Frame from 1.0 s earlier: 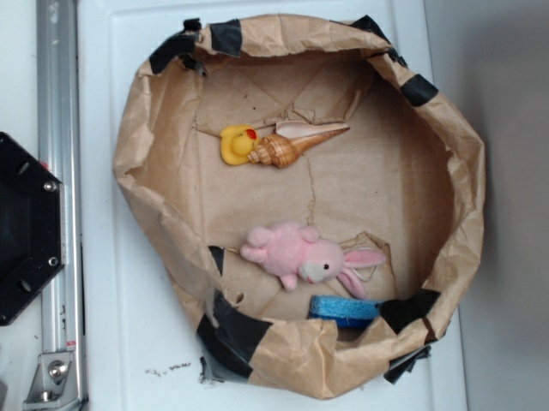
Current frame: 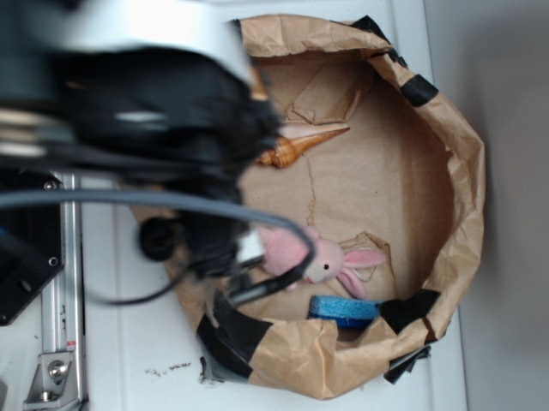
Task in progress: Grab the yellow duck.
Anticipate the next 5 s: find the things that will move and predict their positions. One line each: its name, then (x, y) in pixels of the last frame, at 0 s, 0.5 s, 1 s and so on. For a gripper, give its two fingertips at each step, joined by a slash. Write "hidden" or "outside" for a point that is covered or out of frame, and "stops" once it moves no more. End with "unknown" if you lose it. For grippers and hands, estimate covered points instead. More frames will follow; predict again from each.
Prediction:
yellow rubber duck: hidden hidden hidden hidden (239, 139) (240, 133) (241, 128) (237, 124) (232, 125) (229, 128) (223, 131)
brown spiral seashell: (293, 143) (293, 143) (293, 143) (297, 142) (303, 141) (311, 140) (320, 140) stops
black robot gripper: (238, 190)/(242, 111) (241, 174)/(243, 110) (238, 164)/(242, 106) (246, 160)/(250, 105) (250, 156)/(256, 104) (249, 153)/(259, 104) (248, 149)/(261, 104) (240, 145)/(254, 104) (233, 142)/(247, 108) (230, 144)/(243, 111) (224, 147)/(238, 114)

